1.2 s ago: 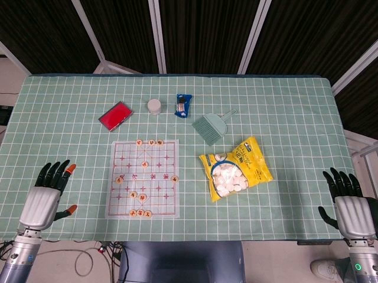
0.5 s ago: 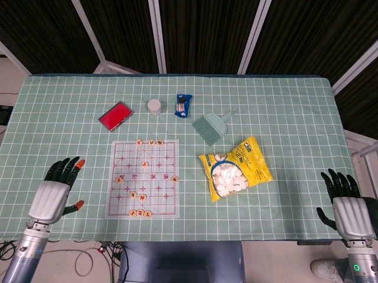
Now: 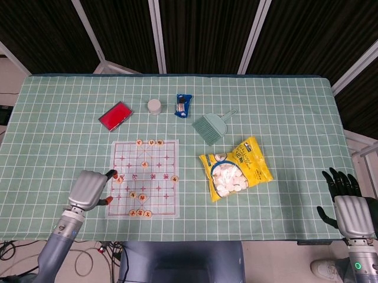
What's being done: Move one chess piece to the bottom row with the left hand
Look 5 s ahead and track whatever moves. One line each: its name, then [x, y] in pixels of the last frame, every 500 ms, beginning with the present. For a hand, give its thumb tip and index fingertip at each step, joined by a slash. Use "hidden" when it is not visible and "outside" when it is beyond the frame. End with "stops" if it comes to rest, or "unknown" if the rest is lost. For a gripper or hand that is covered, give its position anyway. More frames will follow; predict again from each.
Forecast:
round wooden chess piece: [142, 198] [142, 198] [142, 198] [142, 198] [142, 198] [142, 197] [143, 197] [150, 198] [156, 209] [156, 212] [155, 213]
left robot hand: [112, 198]/[116, 176] [135, 203]/[141, 185] [139, 203]/[143, 189] [141, 203]/[144, 190] [142, 203]/[145, 192] [142, 202]/[145, 193] [144, 200]/[146, 193] [150, 202]/[153, 194] [156, 213]/[159, 206] [156, 216]/[159, 208] [155, 217]/[159, 210]

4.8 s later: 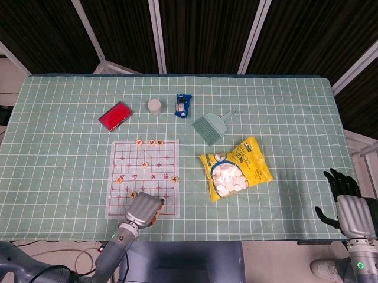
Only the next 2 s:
left robot hand: [155, 217]/[159, 209] [155, 218]/[159, 210] [157, 217]/[164, 203] [126, 213]/[135, 177] [87, 215]/[92, 174]

